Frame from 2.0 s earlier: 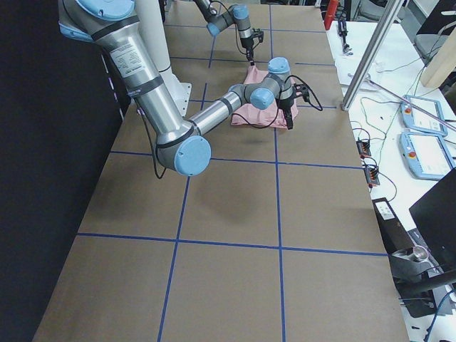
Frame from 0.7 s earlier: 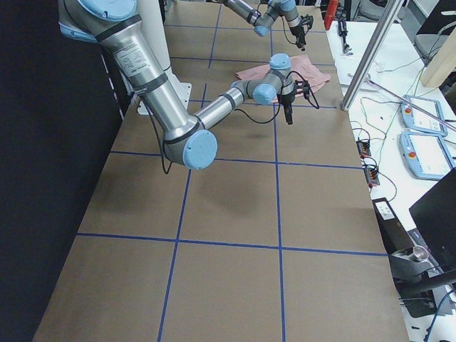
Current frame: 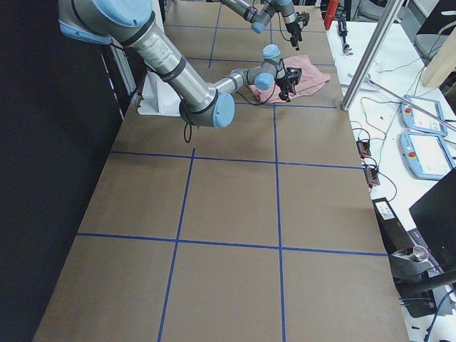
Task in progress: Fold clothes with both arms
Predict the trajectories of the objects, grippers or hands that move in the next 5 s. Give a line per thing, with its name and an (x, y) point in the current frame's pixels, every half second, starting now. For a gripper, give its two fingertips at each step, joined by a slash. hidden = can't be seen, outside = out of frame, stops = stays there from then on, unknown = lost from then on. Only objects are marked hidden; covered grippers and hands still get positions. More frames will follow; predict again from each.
pink shirt: (288, 79) (288, 79) (288, 79) (288, 79) (288, 79) (288, 79) (287, 80) (279, 89) (270, 99) (267, 102) (264, 103)
robot's right gripper: (292, 93)/(289, 102) (288, 96)/(285, 103) (284, 98)/(282, 103) (283, 98)/(281, 104) (282, 99)/(280, 103) (281, 101)/(280, 104) (280, 101)/(280, 102) (268, 109)/(268, 109) (247, 118)/(247, 118) (238, 120)/(238, 123) (232, 107)/(233, 117)

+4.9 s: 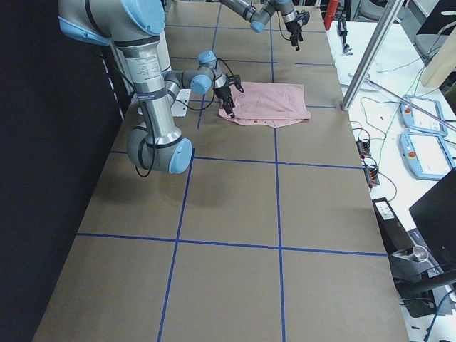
robot's right gripper: (234, 109)/(234, 118) (222, 106)/(225, 114) (222, 111)/(224, 113) (225, 113)/(225, 113) (221, 119)/(221, 119) (218, 114)/(221, 120) (227, 110)/(231, 117) (226, 113)/(231, 120) (227, 118)/(232, 124) (230, 127)/(235, 132) (232, 119)/(237, 125)

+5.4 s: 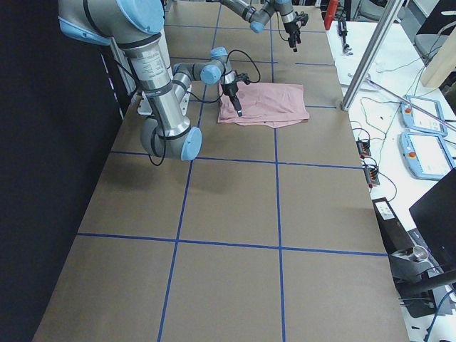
robot's left gripper: (299, 45)/(295, 53) (299, 45)/(295, 53) (299, 45)/(295, 53) (299, 45)/(295, 53) (299, 46)/(295, 53) (298, 46)/(295, 53) (297, 46)/(294, 52) (270, 58)/(270, 62) (237, 74)/(238, 78) (227, 81)/(228, 84) (222, 83)/(223, 87)
robot's right gripper: (237, 111)/(241, 116) (237, 113)/(239, 117) (236, 116)/(237, 118) (236, 117)/(236, 117) (235, 123)/(235, 123) (233, 122)/(235, 126) (244, 106)/(248, 115) (244, 98)/(243, 112) (237, 99)/(232, 112) stops

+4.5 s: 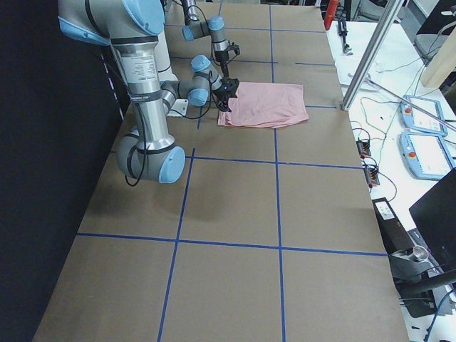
robot's right gripper: (236, 99)/(231, 112) (235, 100)/(230, 113) (235, 100)/(230, 113) (235, 100)/(230, 112) (233, 100)/(228, 113) (229, 101)/(224, 111) (227, 109)/(222, 116) (226, 112)/(221, 120) (225, 113)/(220, 119) (225, 112)/(220, 119) (224, 115)/(223, 116)

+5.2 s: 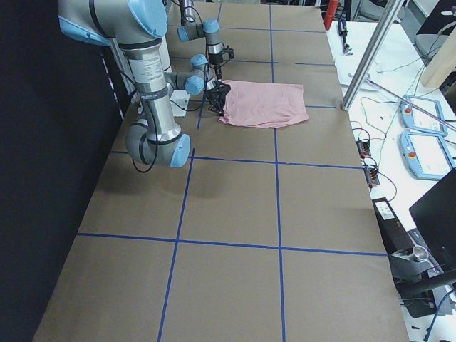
pink shirt: (262, 104) (255, 100) (252, 98) (252, 98) (252, 98) (252, 99) (253, 100) stops
robot's left gripper: (220, 86)/(220, 86) (218, 75)/(218, 75) (209, 54)/(209, 54) (229, 58)/(229, 58) (252, 62)/(252, 62) (260, 73)/(260, 73) (262, 77)/(262, 77) (268, 65)/(266, 72) stops
robot's right gripper: (223, 115)/(223, 116) (222, 105)/(221, 105) (212, 91)/(212, 92) (229, 92)/(228, 93) (254, 94)/(254, 95) (268, 102)/(267, 103) (270, 106)/(270, 107) (270, 97)/(267, 105) (259, 95)/(258, 105) (275, 111)/(275, 119) (297, 118)/(298, 127)

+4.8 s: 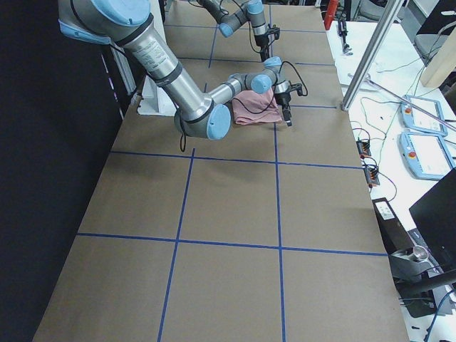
robot's left gripper: (268, 61)/(266, 68) (265, 69)/(264, 76) (264, 75)/(263, 83) (277, 64)/(275, 74) (286, 48)/(282, 58) (285, 14)/(280, 24) outside outside outside stops
robot's right gripper: (291, 119)/(291, 126) (298, 111)/(299, 121) (296, 110)/(298, 121) (295, 113)/(297, 123) (294, 118)/(296, 129) (300, 141)/(306, 155) (295, 187)/(303, 207) (256, 231)/(257, 256) (243, 238)/(243, 263) (244, 232)/(244, 257) (244, 231)/(244, 256)

